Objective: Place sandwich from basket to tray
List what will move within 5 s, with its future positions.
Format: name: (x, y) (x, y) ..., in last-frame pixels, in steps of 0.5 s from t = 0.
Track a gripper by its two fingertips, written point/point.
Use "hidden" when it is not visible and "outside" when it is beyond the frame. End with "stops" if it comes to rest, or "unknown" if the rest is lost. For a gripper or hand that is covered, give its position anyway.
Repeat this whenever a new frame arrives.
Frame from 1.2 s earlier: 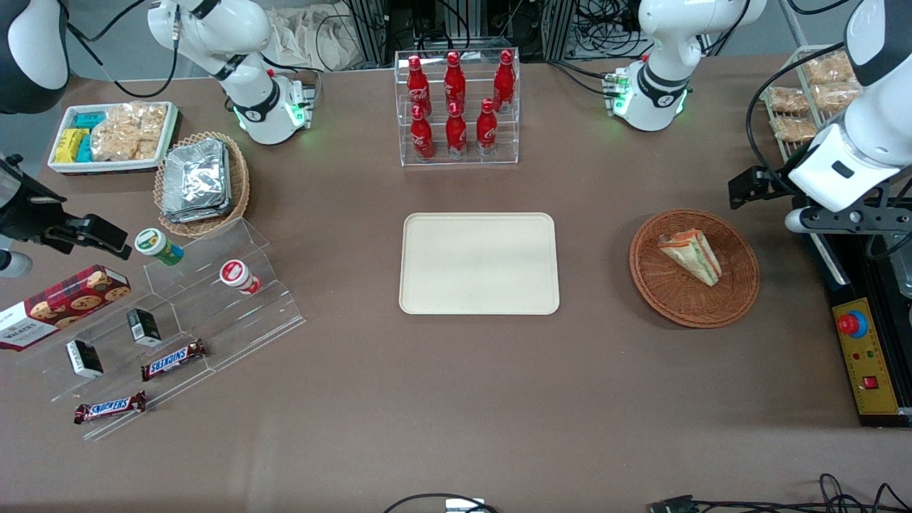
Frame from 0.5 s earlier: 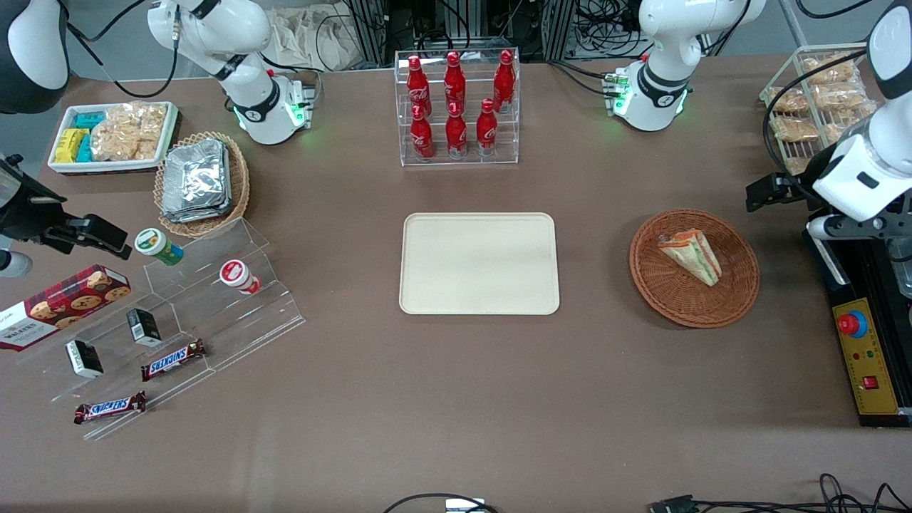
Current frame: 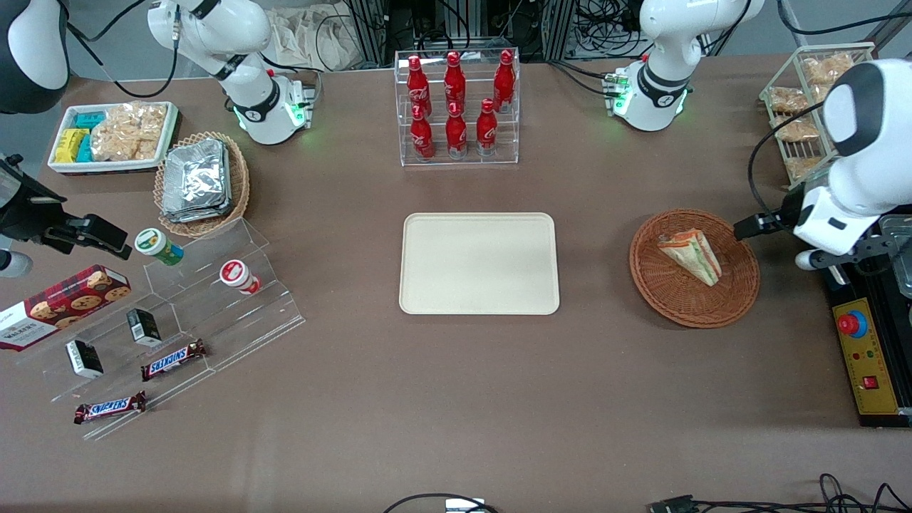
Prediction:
wrapped triangular sandwich: (693, 255) (693, 255) (693, 255) (693, 255) (693, 255) (696, 256) (717, 251) (668, 262) (588, 259) (541, 259) (529, 256)
gripper: (738, 235)/(783, 224) (706, 246)/(742, 228) (695, 251)/(726, 232) (684, 256)/(713, 237) (680, 258)/(704, 242) (690, 254)/(700, 248) (712, 243)/(720, 241) (661, 244)/(671, 244) (586, 238)/(594, 239) (534, 238)/(541, 240) (524, 243)/(530, 245)

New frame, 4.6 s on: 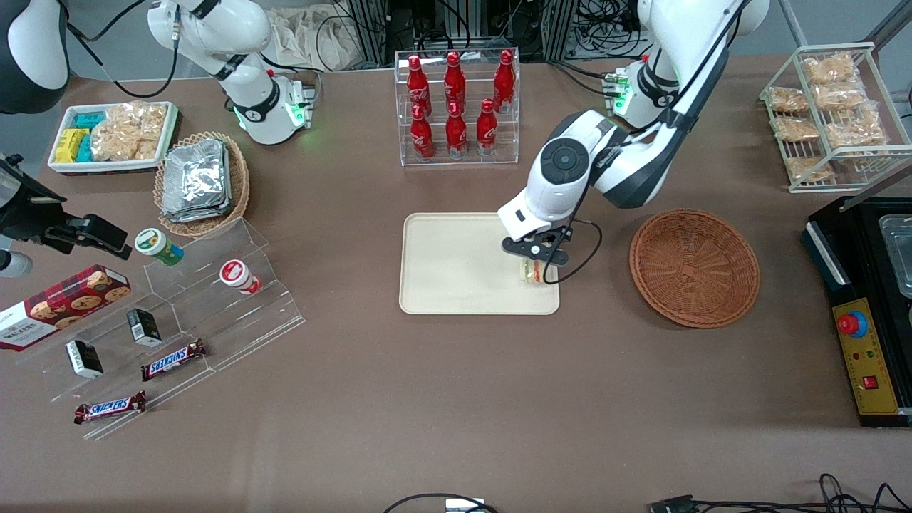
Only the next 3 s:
gripper: (531, 240)/(537, 242) (523, 244)/(529, 245) (517, 243)/(529, 245) (505, 248)/(542, 251) (553, 280)/(596, 274) (621, 279)/(666, 272) (691, 264)/(742, 261)

